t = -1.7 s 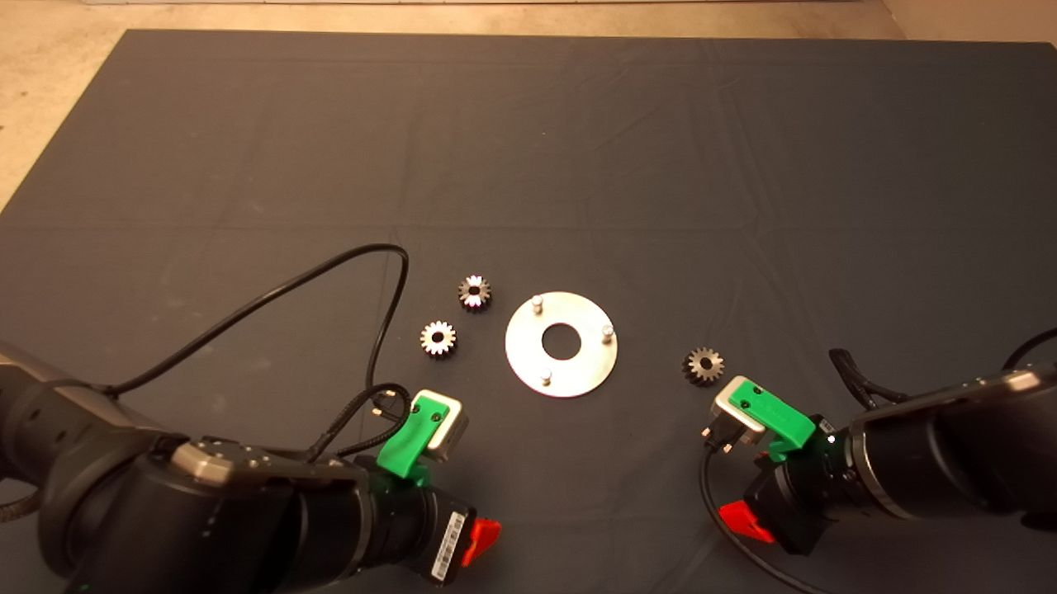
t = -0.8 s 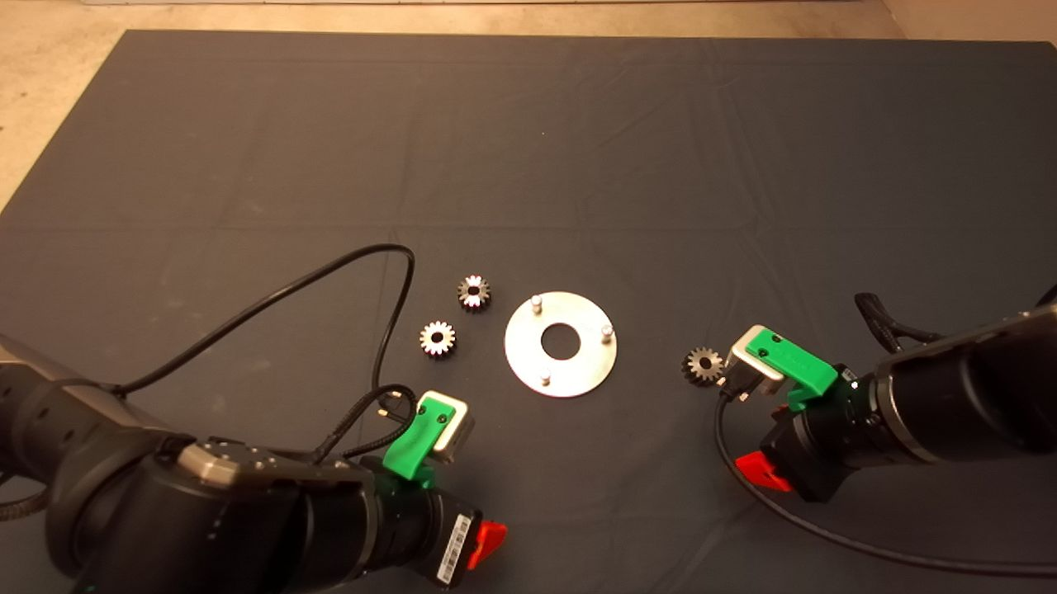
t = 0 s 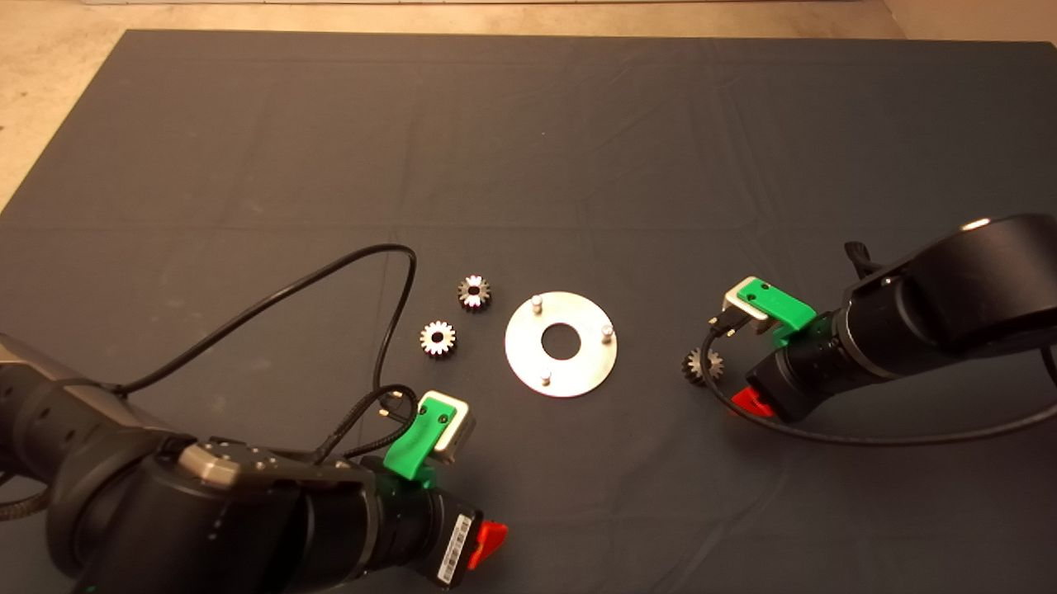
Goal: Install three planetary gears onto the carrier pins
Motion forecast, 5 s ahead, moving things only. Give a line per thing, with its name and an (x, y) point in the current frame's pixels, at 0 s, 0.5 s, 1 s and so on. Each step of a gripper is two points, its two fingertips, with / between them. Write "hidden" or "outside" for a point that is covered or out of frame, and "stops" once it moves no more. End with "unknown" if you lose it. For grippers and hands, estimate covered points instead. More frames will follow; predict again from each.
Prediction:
right gripper: (730, 401)/(733, 394) (725, 393)/(732, 382) (711, 392)/(725, 370) (696, 391)/(717, 358) (684, 390)/(711, 349) (681, 386)/(710, 346) (680, 383)/(709, 344) (684, 382)/(709, 349) stops

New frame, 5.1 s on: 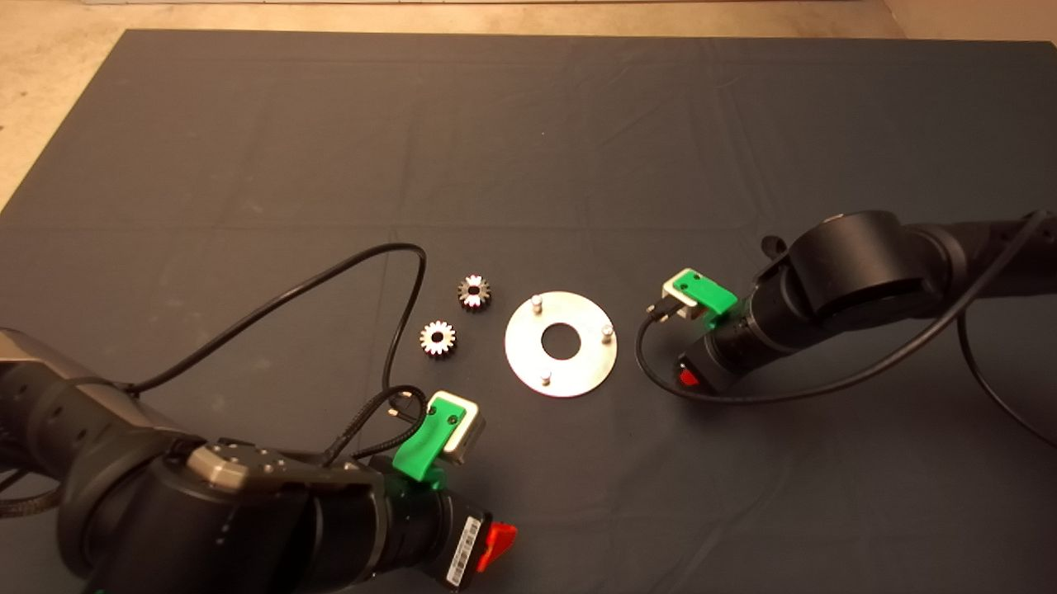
right gripper: (682, 381)/(704, 355) (651, 364)/(673, 338) (620, 347)/(642, 321) (609, 340)/(630, 314) (601, 336)/(623, 309) (594, 335)/(615, 309) (592, 337)/(613, 311) (592, 341)/(614, 315) stops

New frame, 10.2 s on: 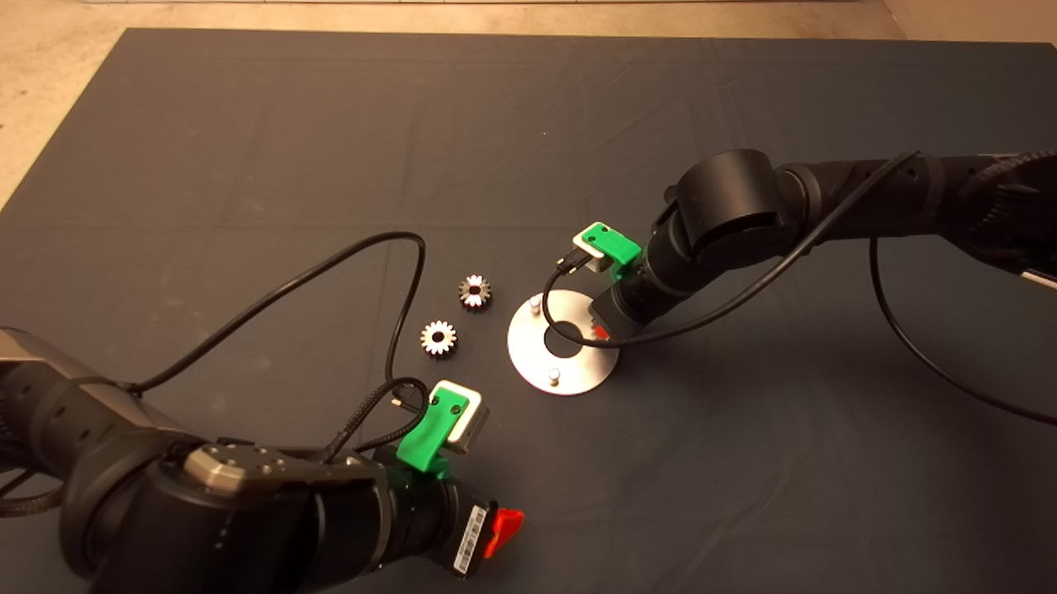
left gripper: (524, 516)/(520, 510) (524, 515)/(520, 510) (524, 515)/(520, 510) (524, 515)/(520, 509) (522, 513)/(517, 504) (515, 505)/(500, 486) (462, 482)/(421, 431) (423, 442)/(380, 393) (398, 396)/(362, 350) (428, 363)/(397, 317) (459, 361)/(428, 315)
right gripper: (596, 338)/(618, 312) (591, 339)/(620, 306) (588, 338)/(620, 299) (636, 360)/(666, 315) (742, 428)/(773, 373) (734, 449)/(760, 389) (742, 447)/(770, 388) (742, 454)/(770, 393) (755, 452)/(781, 393) stops

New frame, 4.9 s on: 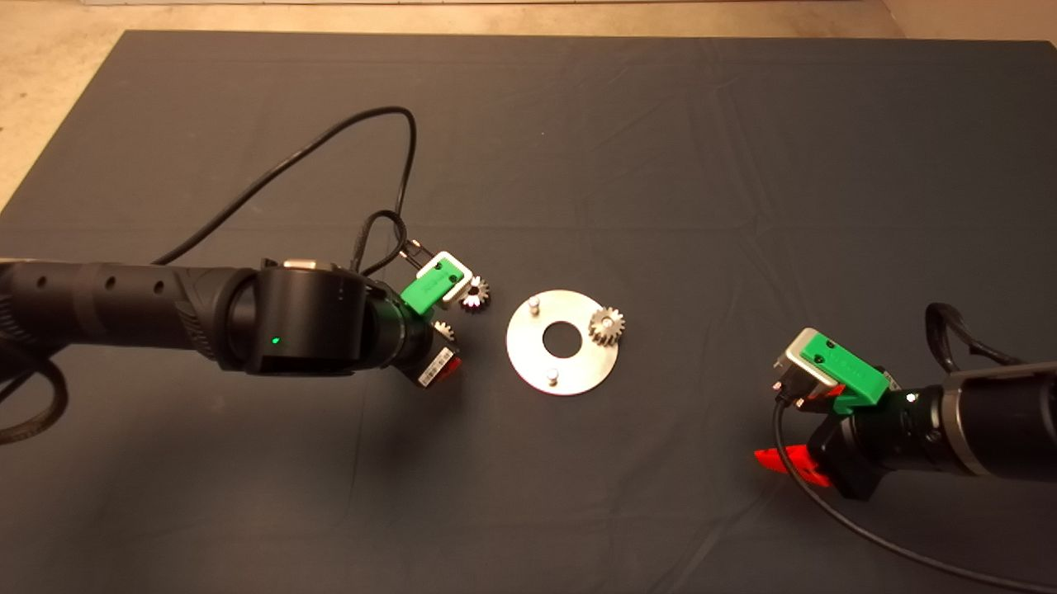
right gripper: (755, 454)/(781, 394) (755, 454)/(781, 394) (755, 454)/(781, 394) (754, 454)/(781, 394) (753, 454)/(781, 394) (753, 454)/(781, 394) (756, 454)/(784, 394) (762, 454)/(790, 395) (768, 456)/(796, 398) (773, 459)/(800, 401) (775, 462)/(803, 404)

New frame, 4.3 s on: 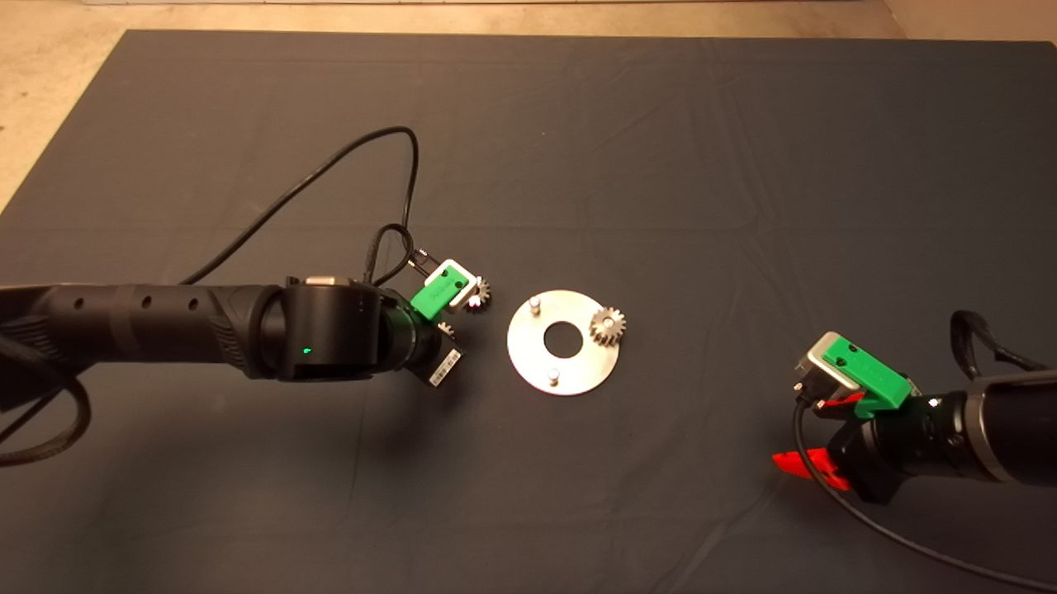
small steel gear: (438, 338) (435, 342) (432, 345) (429, 349) (436, 356) (458, 387) (501, 395) (545, 400) (548, 392) (550, 384) (552, 378)
left gripper: (449, 356)/(429, 327) (446, 360)/(426, 330) (442, 363)/(423, 333) (439, 367)/(420, 337) (448, 373)/(426, 343) (471, 405)/(449, 373) (515, 413)/(493, 380) (558, 417)/(537, 385) (560, 409)/(540, 378) (561, 402)/(542, 371) (562, 396)/(544, 364)
right gripper: (771, 457)/(799, 399) (774, 460)/(802, 403) (777, 464)/(804, 406) (780, 467)/(806, 409) (783, 465)/(811, 409) (780, 471)/(808, 414) stops

